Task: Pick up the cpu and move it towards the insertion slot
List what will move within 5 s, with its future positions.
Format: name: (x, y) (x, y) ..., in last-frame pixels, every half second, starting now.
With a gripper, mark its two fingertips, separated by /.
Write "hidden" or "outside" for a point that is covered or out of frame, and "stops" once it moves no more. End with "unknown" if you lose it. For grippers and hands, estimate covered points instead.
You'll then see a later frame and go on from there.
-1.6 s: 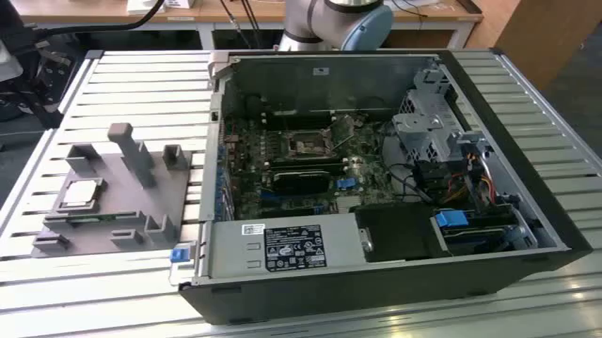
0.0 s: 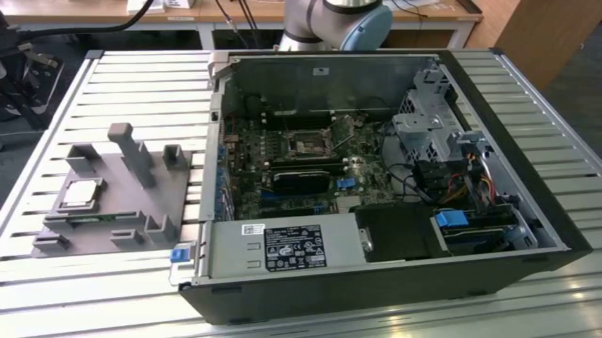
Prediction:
gripper: (48, 124)/(48, 124) (48, 125)/(48, 125) (50, 126)/(49, 126) (52, 128)/(46, 128) (56, 130)/(42, 130) (64, 131)/(35, 132) (71, 131)/(28, 133) (74, 131)/(25, 134) (76, 133)/(27, 136) stops

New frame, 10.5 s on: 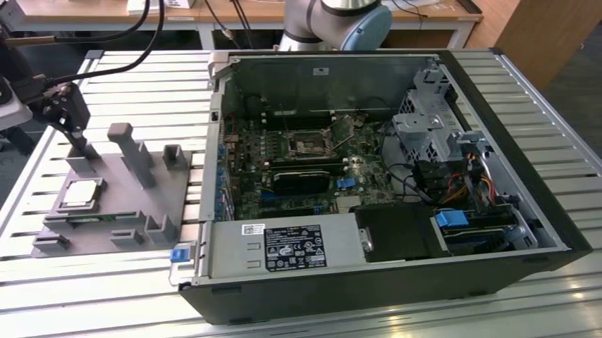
gripper: (83, 146)/(36, 149) (83, 148)/(37, 151) (85, 150)/(39, 153) (86, 152)/(40, 155) (86, 153)/(41, 156) (87, 154)/(42, 157) stops

